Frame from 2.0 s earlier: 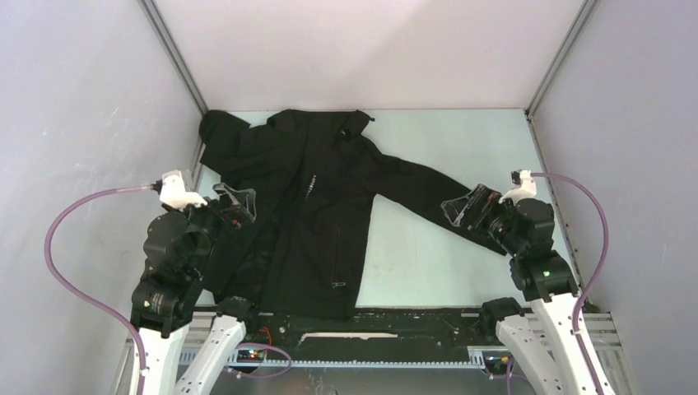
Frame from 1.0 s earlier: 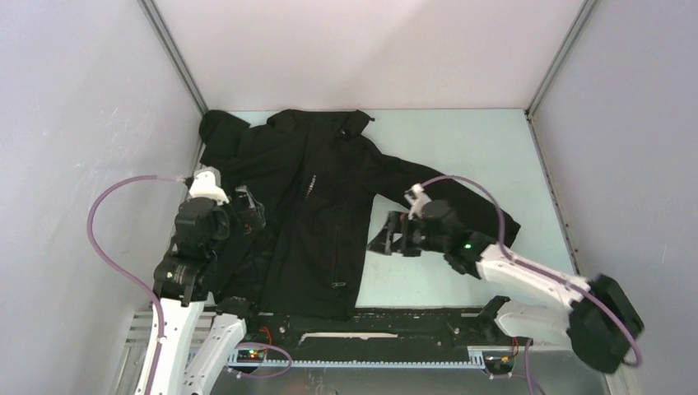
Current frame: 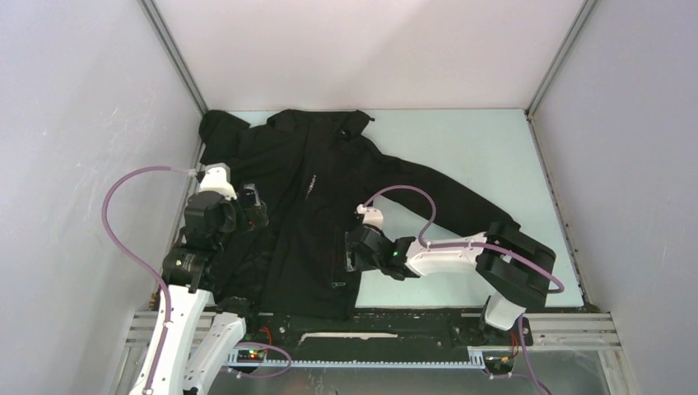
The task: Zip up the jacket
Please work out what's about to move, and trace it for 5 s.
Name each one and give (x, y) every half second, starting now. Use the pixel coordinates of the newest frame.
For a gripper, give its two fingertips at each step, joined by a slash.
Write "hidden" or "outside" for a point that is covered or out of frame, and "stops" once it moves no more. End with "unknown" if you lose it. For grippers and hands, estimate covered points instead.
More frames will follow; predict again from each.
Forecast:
black jacket: (318, 204) (321, 203) (332, 196) stops
robot's left gripper: (229, 210)/(263, 204) (231, 209)/(264, 203) (232, 208)/(266, 203) (237, 209)/(270, 204) (264, 218)/(287, 213) (260, 216)/(284, 210) (262, 215)/(286, 210) (302, 237)/(316, 232) (319, 250)/(332, 244) (331, 252)/(341, 246) (348, 247)/(354, 242)
robot's right gripper: (347, 261)/(363, 259) (369, 245)/(369, 245) (395, 217)/(397, 217) (376, 227)/(394, 224) (316, 274)/(333, 267) (321, 280)/(337, 270) (329, 277)/(329, 276) (332, 279)/(332, 279) (325, 274)/(325, 274) stops

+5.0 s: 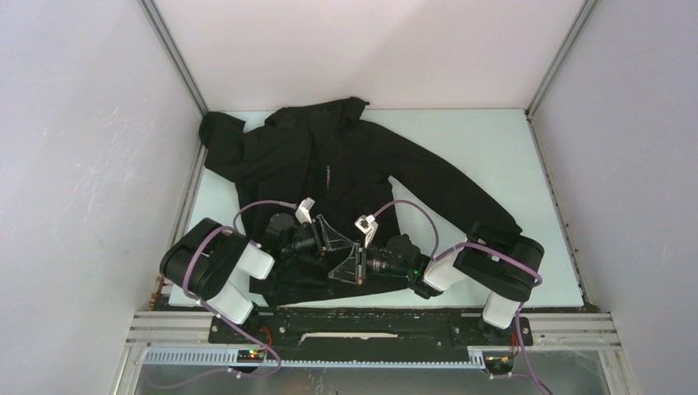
robot's left gripper: (348, 247)/(354, 242) (345, 243)/(352, 239) (329, 248)/(335, 246) (326, 256)/(332, 251) (323, 258)/(328, 255) (327, 260)/(331, 256) (332, 255)/(332, 255) (330, 249)/(330, 249) (331, 250)/(331, 250) (332, 251)/(332, 251) (323, 247)/(330, 247)
robot's right gripper: (329, 274)/(329, 274) (331, 274)/(331, 274) (332, 273)/(332, 273) (332, 273)/(332, 273) (332, 273)/(332, 273) (332, 273)/(332, 273) (332, 276)/(332, 276) (333, 281)/(339, 273) (331, 275)/(342, 262) (325, 274)/(330, 267) (324, 270)/(324, 270)

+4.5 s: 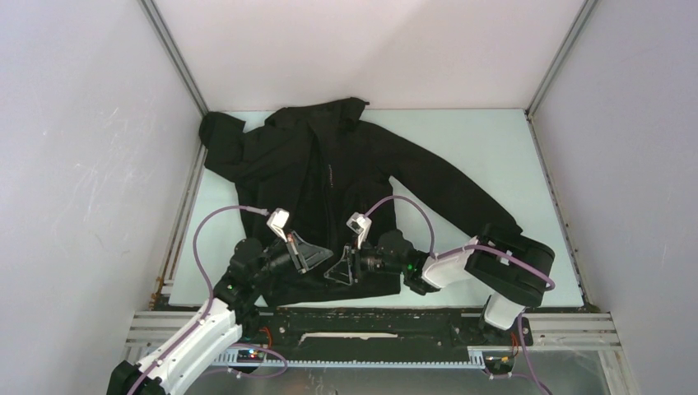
robot's left gripper: (332, 251)/(332, 251) (319, 245)/(329, 245) (267, 241)/(290, 235) (263, 253)/(284, 253) (262, 258)/(276, 259) (262, 257)/(277, 259) (265, 258)/(278, 260) (273, 259)/(273, 259) (283, 245)/(283, 245) (298, 233)/(306, 233) (291, 248)/(306, 249)

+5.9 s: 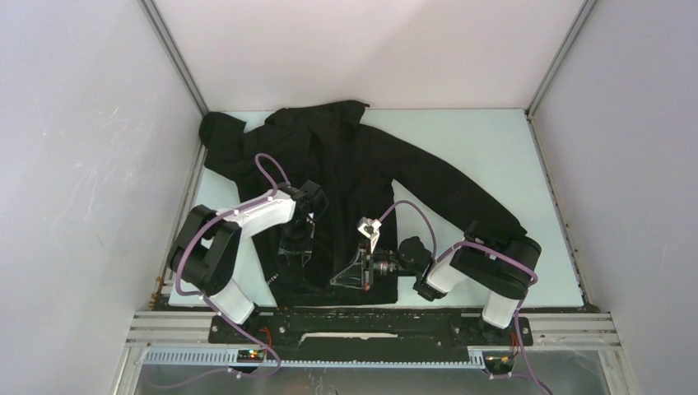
robot's left gripper: (290, 263)/(302, 263) (293, 264)/(305, 265) (300, 258)/(300, 258) (305, 251)/(305, 251) (315, 245)/(315, 245) stops
robot's right gripper: (330, 280)/(330, 280) (330, 280)/(330, 280) (330, 280)/(330, 280) (321, 272)/(321, 272) (326, 261)/(326, 261) (331, 252)/(331, 252) (327, 249)/(328, 249) stops

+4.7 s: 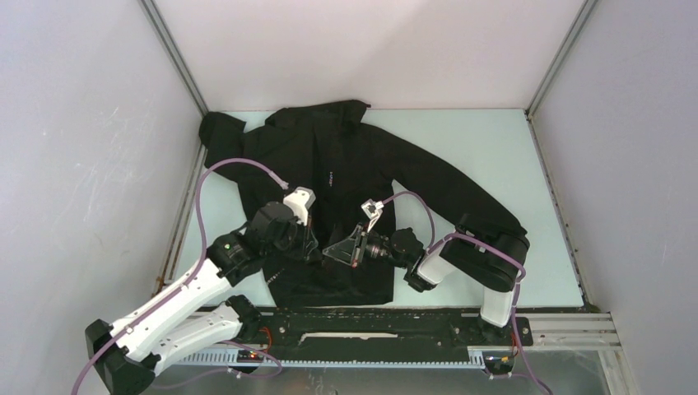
robot's left gripper: (316, 242)/(316, 242) (314, 242)/(314, 242) (315, 243)/(315, 243) (316, 244)/(316, 244) (318, 246)/(318, 246) (317, 245)/(317, 245) (319, 248)/(319, 248) (305, 245)/(324, 246) (301, 259)/(320, 253) (311, 255)/(317, 253) (315, 256)/(315, 256)

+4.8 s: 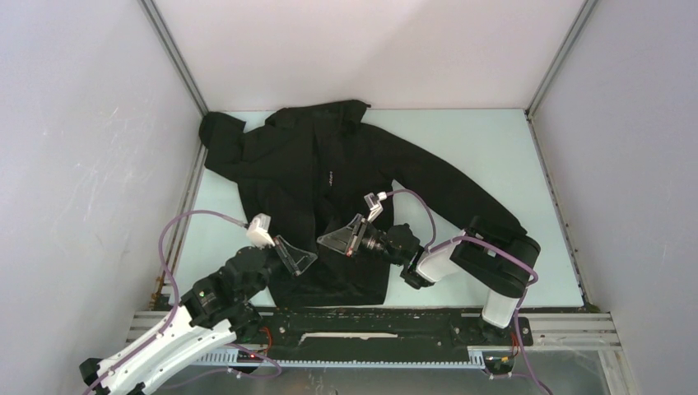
robot's left gripper: (313, 255)/(314, 254) (317, 257)/(317, 257) (315, 254)/(315, 254) (310, 257)/(316, 256) (294, 260)/(314, 253) (306, 240)/(312, 234) (312, 248)/(317, 243) (313, 247)/(316, 245) (314, 247)/(314, 247) (310, 263)/(310, 263) (306, 272)/(306, 272)
robot's right gripper: (318, 239)/(318, 239) (319, 239)/(319, 239) (316, 231)/(316, 231) (318, 228)/(318, 228) (319, 224)/(319, 225) (320, 225)/(320, 225) (320, 225)/(320, 226) (319, 227)/(319, 227) (318, 228)/(318, 229) (323, 243)/(333, 244) (325, 286)/(333, 259)

